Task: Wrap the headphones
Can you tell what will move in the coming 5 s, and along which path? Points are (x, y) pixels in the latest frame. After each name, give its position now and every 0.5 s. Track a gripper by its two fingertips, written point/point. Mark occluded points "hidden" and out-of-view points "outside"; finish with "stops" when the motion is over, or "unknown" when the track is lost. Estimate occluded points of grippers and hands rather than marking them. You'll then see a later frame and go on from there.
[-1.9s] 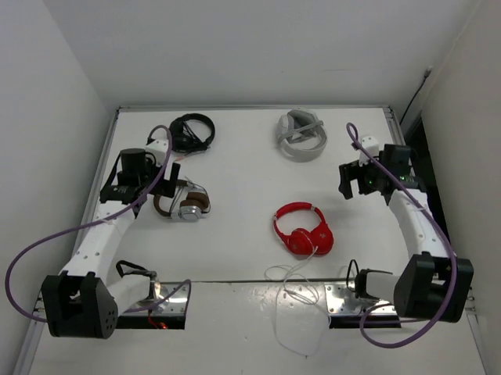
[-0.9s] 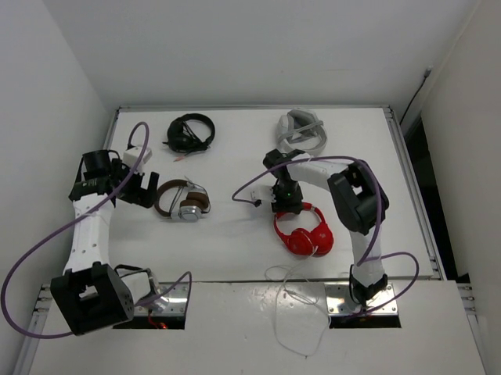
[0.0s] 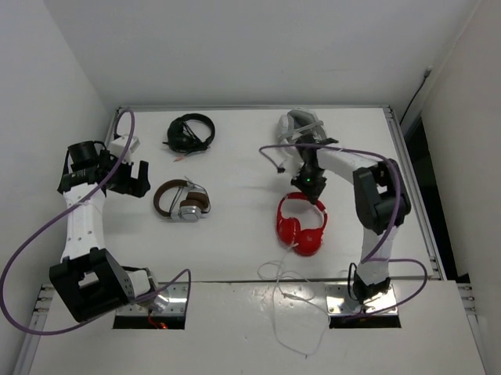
red headphones: (301, 225) (302, 212) (302, 209) (300, 209) (311, 165) (305, 166) (314, 150) (317, 147) (320, 146) (324, 139) (310, 138)
white headphone cable: (291, 298) (277, 262) (274, 254) (274, 254) (273, 244) (277, 234) (277, 227) (276, 225) (276, 225) (277, 220) (271, 214)
robot's left gripper: (125, 178)/(150, 187) (126, 178)/(151, 185) (127, 178)/(151, 185) (127, 176)/(152, 184) (153, 175)/(172, 192) (185, 166)/(198, 187) (225, 185)/(235, 206) (244, 195)/(254, 214) (246, 200)/(256, 216) (248, 213)/(248, 213) (249, 207)/(249, 207)
robot's right gripper: (314, 202)/(314, 201) (328, 215)/(333, 216) (320, 209)/(332, 209) (328, 210)/(329, 209) (345, 152)/(346, 152) (331, 150)/(332, 150) (348, 138)/(349, 138) (357, 134)/(358, 134) (360, 133)/(361, 132) (367, 133)/(368, 133) (350, 140)/(351, 140)

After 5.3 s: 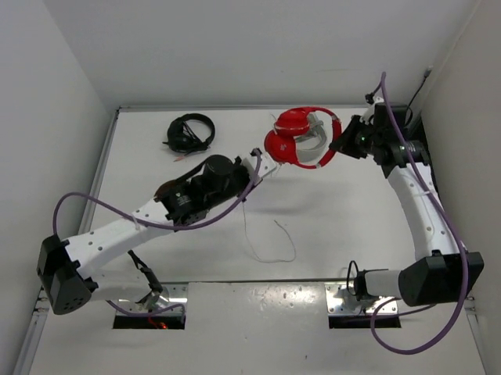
red headphones: (298, 138) (295, 149) (293, 136) (277, 152) (274, 173) (283, 191) (293, 191) (310, 171) (323, 164) (329, 163) (329, 163)
white headphone cable: (266, 211) (257, 207) (261, 203) (264, 202) (267, 187) (267, 168) (271, 178) (279, 180) (287, 178) (290, 177) (291, 177)
robot's left gripper: (261, 176)/(261, 176) (267, 180)/(267, 180) (276, 195)/(276, 195) (296, 181)/(296, 181) (279, 134)/(279, 134) (257, 115)/(257, 115) (248, 138)/(248, 138) (255, 147)/(262, 152) (244, 182)/(256, 190) (264, 208)/(269, 215) (265, 218)/(267, 226)
robot's right gripper: (332, 145)/(333, 145) (330, 151)/(331, 152) (321, 151)/(321, 151) (305, 161)/(306, 162) (309, 173)/(310, 173) (309, 187)/(310, 186) (323, 183)/(324, 182) (343, 173)/(344, 173) (354, 174)/(355, 174) (360, 174)/(361, 174) (359, 174)/(360, 174)

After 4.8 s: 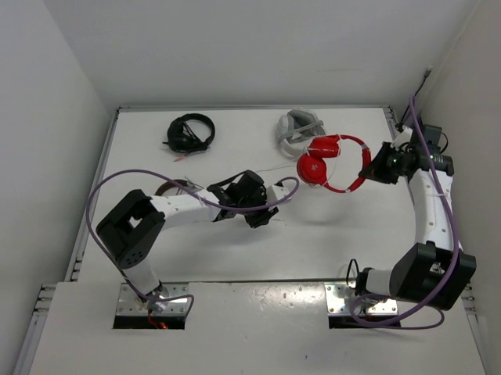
red headphones: (330, 162) (327, 163) (325, 163) (323, 163) (324, 159) (325, 150) (329, 142) (331, 141) (321, 154) (306, 172) (296, 184)
white headphone cable: (291, 177) (290, 177) (289, 177) (288, 177) (292, 178) (300, 178) (308, 183) (313, 190) (314, 193) (309, 186) (298, 166)
robot's left gripper: (265, 216)/(268, 223) (263, 218)/(265, 227) (266, 213)/(267, 223) (269, 211)/(269, 222) (269, 220)/(269, 220) (275, 244)/(275, 244) (287, 274)/(287, 274) (307, 288)/(307, 288) (321, 272)/(321, 272) (347, 207)/(347, 207) (330, 91)/(330, 91)
robot's right gripper: (361, 174)/(362, 174) (358, 174)/(359, 174) (355, 174)/(356, 174) (355, 174)/(356, 175) (356, 172)/(357, 172) (354, 165)/(354, 165) (355, 158)/(356, 159) (356, 156)/(357, 157) (352, 167)/(352, 168) (334, 177)/(335, 177) (328, 187)/(329, 187)

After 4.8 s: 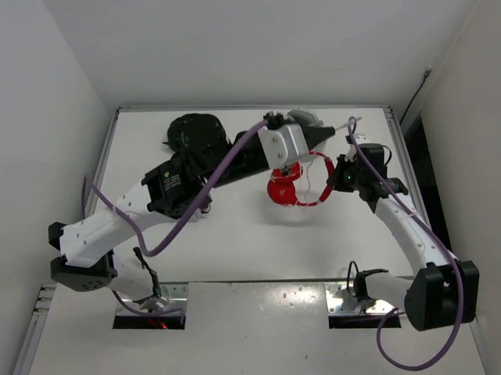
red headphones: (297, 179) (294, 192) (289, 200) (288, 198) (286, 182) (287, 165) (295, 150) (297, 152) (296, 155) (293, 161) (291, 164)
white headphone cable: (302, 172) (293, 157) (285, 162) (278, 163) (277, 167) (278, 165) (284, 156) (289, 155) (292, 153) (290, 159) (288, 163)
robot's left gripper: (335, 130)/(335, 130) (306, 56)/(306, 56) (277, 50)/(277, 50) (258, 80)/(258, 80) (249, 152)/(249, 152) (245, 188)/(245, 188) (252, 186)/(252, 186) (256, 183)/(256, 183) (273, 159)/(273, 159) (291, 164)/(291, 164) (293, 174)/(293, 174)
robot's right gripper: (329, 180)/(330, 180) (326, 189)/(327, 189) (320, 192)/(321, 191) (321, 186)/(322, 186) (322, 170)/(323, 170) (316, 173)/(316, 173) (316, 177)/(316, 178) stops

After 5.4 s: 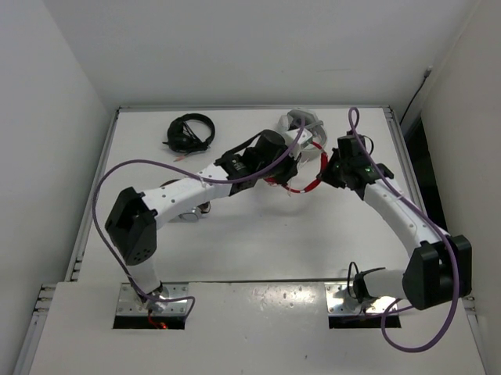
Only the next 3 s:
red headphones: (291, 165) (279, 183) (276, 196) (275, 202) stops
white headphone cable: (288, 164) (275, 184) (270, 197) (268, 203) stops
robot's left gripper: (296, 172)/(296, 172) (288, 176)/(288, 176) (281, 196)/(281, 196) (279, 200)/(279, 200) (282, 197)/(291, 204) (270, 139)/(291, 151) (204, 139)/(231, 149)
robot's right gripper: (319, 176)/(320, 176) (307, 193)/(308, 193) (304, 206)/(305, 207) (296, 206)/(314, 214) (308, 187)/(327, 197) (322, 179)/(342, 188) (351, 178)/(377, 182)

